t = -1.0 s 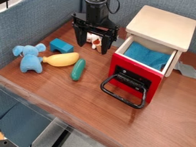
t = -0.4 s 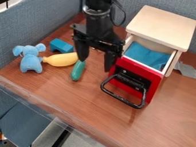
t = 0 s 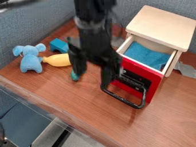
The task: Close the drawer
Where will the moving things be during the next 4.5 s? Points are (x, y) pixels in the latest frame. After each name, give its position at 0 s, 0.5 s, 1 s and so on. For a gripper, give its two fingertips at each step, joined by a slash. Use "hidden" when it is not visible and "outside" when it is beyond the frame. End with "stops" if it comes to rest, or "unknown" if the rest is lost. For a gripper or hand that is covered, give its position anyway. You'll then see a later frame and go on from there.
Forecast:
red drawer with black handle: (138, 70) (139, 70) (140, 67) (144, 62) (147, 59) (148, 58) (149, 57) stops
black robot gripper: (78, 75)/(105, 86) (95, 101)/(119, 116) (106, 107)/(129, 121) (106, 97)/(128, 109) (104, 85)/(125, 95) (106, 85)/(127, 95) (109, 81)/(130, 91) (111, 76)/(132, 85) (110, 79)/(131, 89) (110, 75)/(133, 86)

